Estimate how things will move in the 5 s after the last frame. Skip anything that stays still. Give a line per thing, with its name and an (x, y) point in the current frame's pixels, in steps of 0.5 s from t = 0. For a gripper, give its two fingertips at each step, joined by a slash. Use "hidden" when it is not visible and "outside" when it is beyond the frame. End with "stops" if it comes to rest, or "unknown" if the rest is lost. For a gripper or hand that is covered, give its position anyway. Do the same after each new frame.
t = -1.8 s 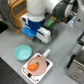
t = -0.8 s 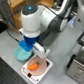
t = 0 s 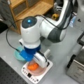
orange toy carrot: (34, 67) (34, 67) (34, 67) (34, 67) (34, 67) (34, 67) (34, 67) (33, 67) (34, 63) (37, 56) (42, 48)
gripper: (31, 56)/(39, 64) (31, 60)/(39, 68) (32, 63)/(40, 70) (32, 63)/(40, 70) (32, 63)/(40, 71) (32, 63)/(40, 71) (34, 65)/(37, 69) (34, 65)/(37, 68) (34, 61)/(38, 64) (36, 54)/(40, 57) (41, 45)/(46, 46)

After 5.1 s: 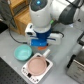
orange toy carrot: (43, 46) (47, 37) (50, 30) (47, 27) (45, 25) (43, 25) (43, 25) (43, 28) stops
gripper: (42, 44)/(47, 44) (44, 35)/(49, 34) (47, 30)/(51, 27) (44, 26)/(47, 23) (42, 26)/(44, 23) (41, 26)/(43, 23) (40, 26)/(43, 23) (38, 27)/(44, 21) (38, 27)/(44, 21) (37, 26)/(46, 22) (40, 27)/(51, 25)

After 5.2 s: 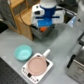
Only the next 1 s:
gripper: (41, 28)/(53, 27) (42, 30)/(53, 34) (41, 29)/(52, 34)

